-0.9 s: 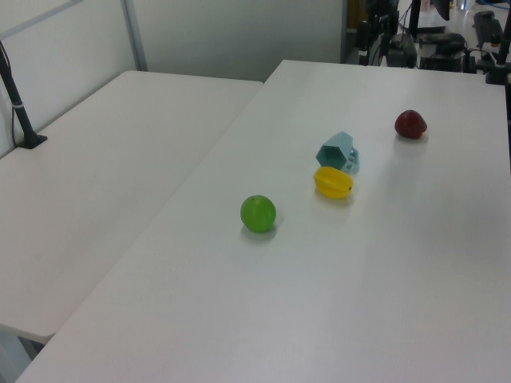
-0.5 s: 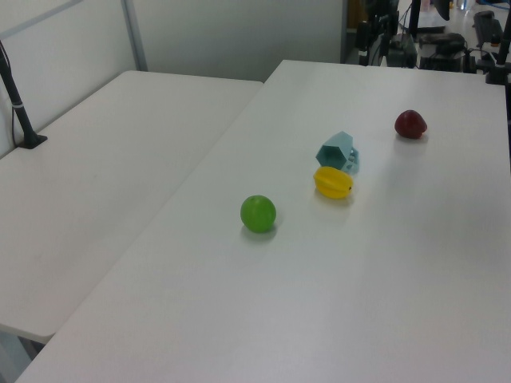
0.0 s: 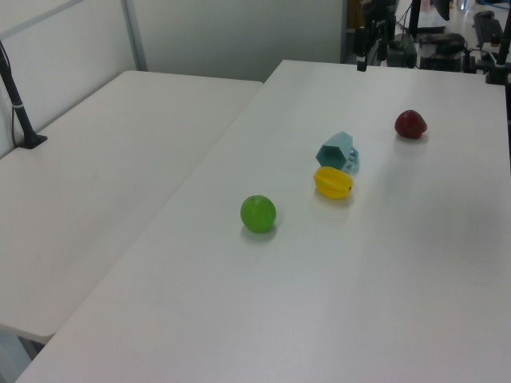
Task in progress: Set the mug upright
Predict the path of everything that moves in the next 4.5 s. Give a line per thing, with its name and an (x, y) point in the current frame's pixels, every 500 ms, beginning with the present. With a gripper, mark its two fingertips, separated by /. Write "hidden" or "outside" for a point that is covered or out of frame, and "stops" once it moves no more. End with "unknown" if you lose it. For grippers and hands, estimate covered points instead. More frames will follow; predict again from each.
teal hexagonal mug: (338, 153) (338, 153) (338, 153) (339, 152) (341, 150) (340, 146) (332, 142) (322, 141) (321, 149) (321, 149)
robot gripper: (361, 70)/(381, 60) (338, 110)/(353, 89) (329, 140)/(340, 113) (332, 149)/(341, 124) (338, 155)/(345, 135) (340, 152)/(346, 142) (331, 140)/(337, 133) (324, 133)/(329, 128) (322, 138)/(330, 131) (317, 137)/(338, 125)

